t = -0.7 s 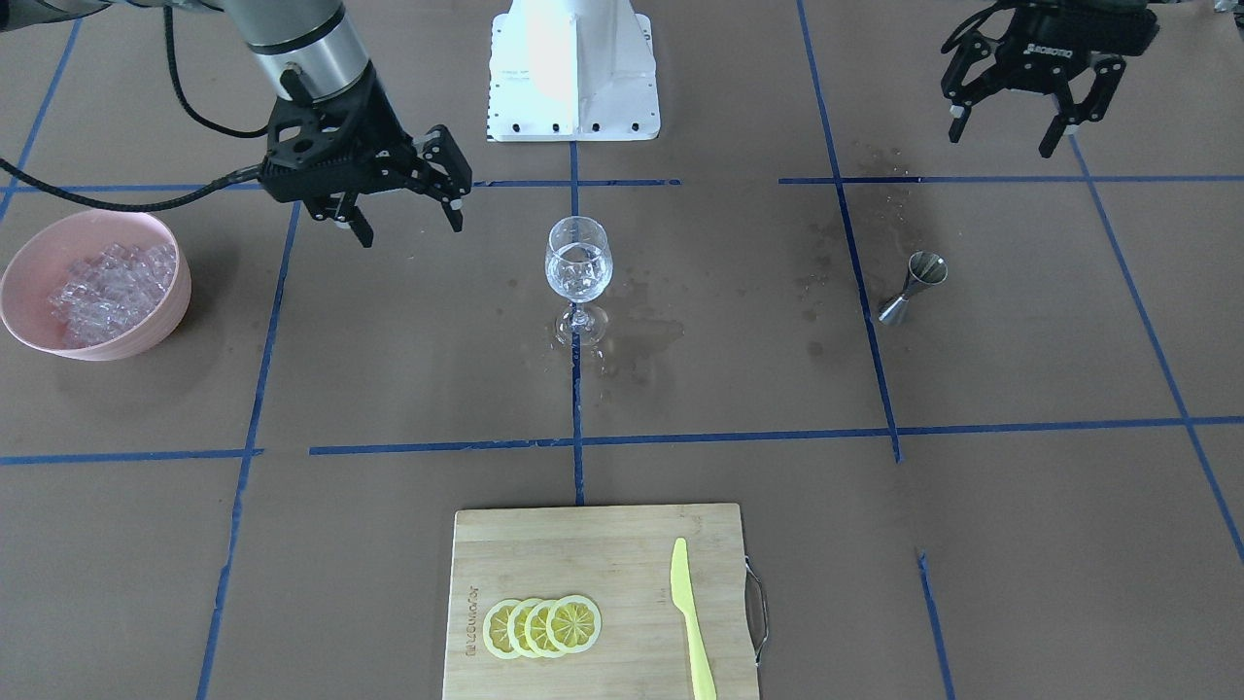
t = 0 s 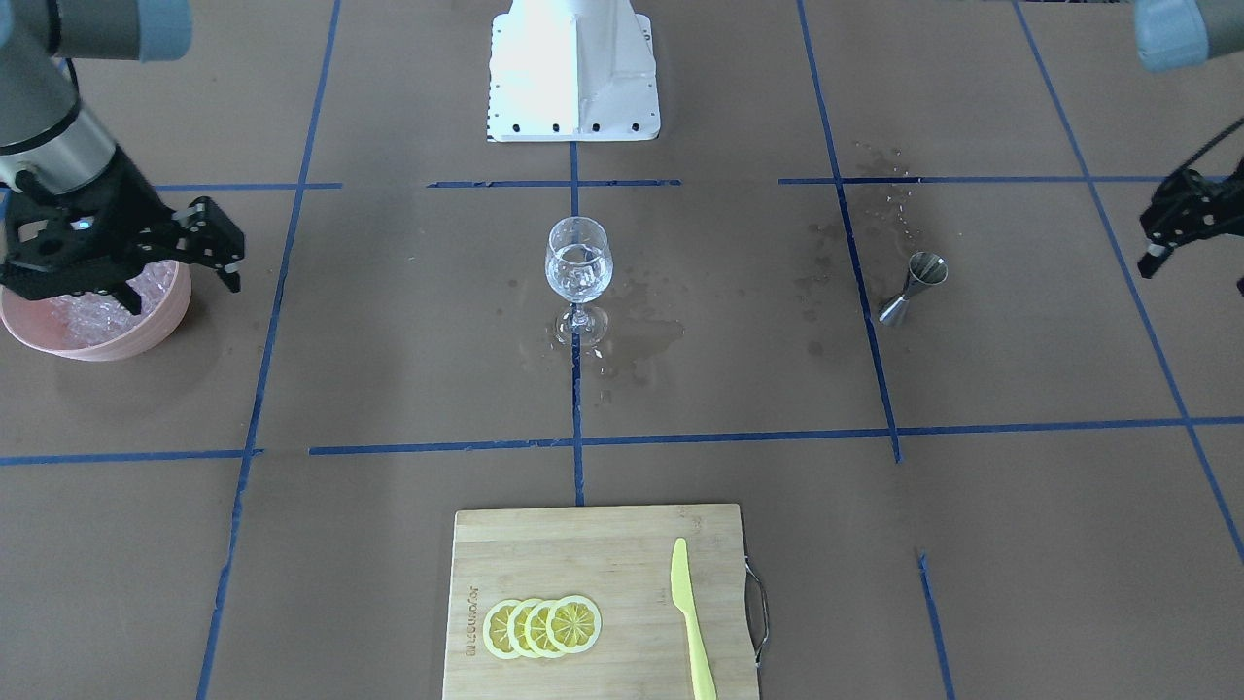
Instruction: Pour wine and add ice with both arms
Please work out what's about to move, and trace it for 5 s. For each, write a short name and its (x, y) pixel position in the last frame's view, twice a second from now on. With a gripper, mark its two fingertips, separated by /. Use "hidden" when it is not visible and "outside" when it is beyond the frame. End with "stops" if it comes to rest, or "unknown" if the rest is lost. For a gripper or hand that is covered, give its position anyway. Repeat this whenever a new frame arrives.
robot's left gripper: outside/(1152, 273) outside outside outside outside stops
robot's right gripper: (233, 285)/(145, 306) (13, 312)/outside outside outside outside outside outside outside outside outside outside

